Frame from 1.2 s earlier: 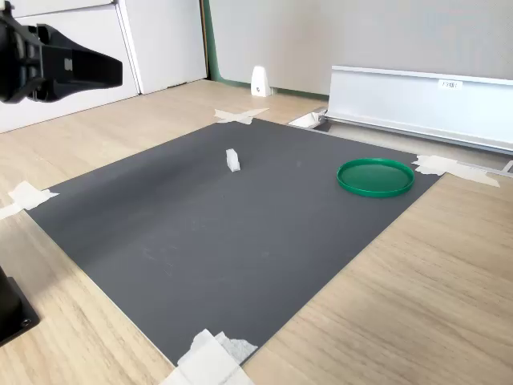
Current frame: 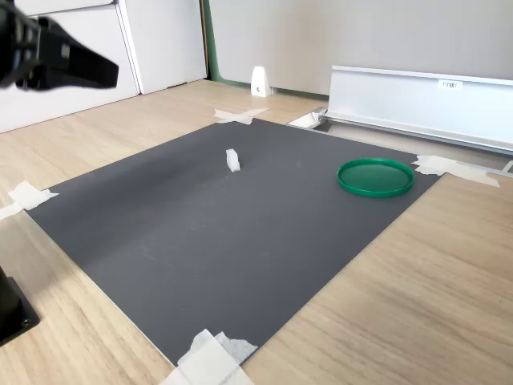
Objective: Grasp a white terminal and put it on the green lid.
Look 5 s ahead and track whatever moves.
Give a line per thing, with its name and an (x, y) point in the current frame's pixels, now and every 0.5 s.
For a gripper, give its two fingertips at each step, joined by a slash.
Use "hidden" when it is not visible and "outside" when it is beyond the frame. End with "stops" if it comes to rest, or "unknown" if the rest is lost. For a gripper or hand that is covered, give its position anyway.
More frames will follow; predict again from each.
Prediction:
white terminal block: (232, 160) (232, 160) (232, 160) (232, 160) (232, 160) (232, 160) (232, 160) (232, 160) (232, 160) (238, 129) (320, 43)
gripper: (111, 77)/(111, 77) outside (193, 19)/(193, 19) (171, 38)/(199, 35) (170, 26)/(228, 16) (186, 70)/(235, 57) (195, 135)/(241, 122) (209, 158)/(254, 146) (212, 165)/(252, 156) (229, 155)/(236, 154) (300, 21)/(308, 19)

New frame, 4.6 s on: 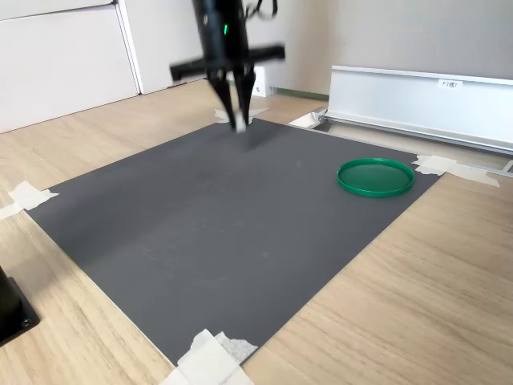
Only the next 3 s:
white terminal block: (240, 121) (341, 23) (352, 72) (363, 121) (374, 169) stops
gripper: (233, 137)/(240, 136) (323, 17)/(331, 15) (366, 110)/(375, 109) (367, 150)/(376, 149) (361, 165)/(394, 160) (349, 65)/(398, 50) outside

